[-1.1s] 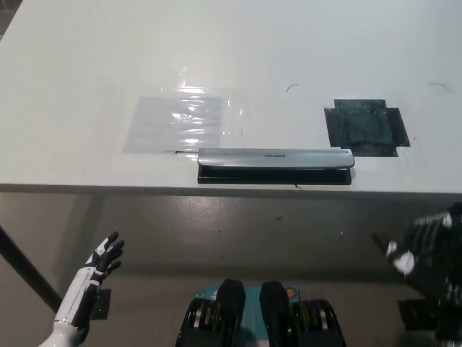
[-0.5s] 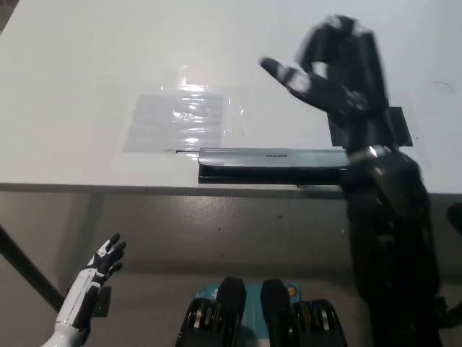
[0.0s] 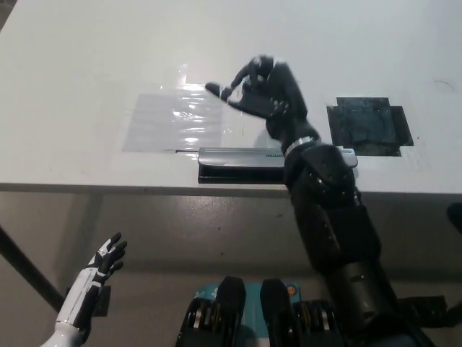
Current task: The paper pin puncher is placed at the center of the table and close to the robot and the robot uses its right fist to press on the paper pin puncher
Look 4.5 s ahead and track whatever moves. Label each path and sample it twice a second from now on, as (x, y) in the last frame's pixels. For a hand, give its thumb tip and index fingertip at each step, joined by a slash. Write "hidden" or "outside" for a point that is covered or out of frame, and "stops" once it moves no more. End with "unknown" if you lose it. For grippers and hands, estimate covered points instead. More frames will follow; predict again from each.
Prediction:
right robot hand: (207, 86)/(232, 85) (210, 129)/(225, 112) (218, 128)/(235, 120) (218, 138)/(235, 126) (230, 130)/(246, 114) (287, 123)/(318, 120) (333, 197)/(371, 170) (365, 317)/(406, 252) (346, 317)/(391, 248) (342, 316)/(385, 247)

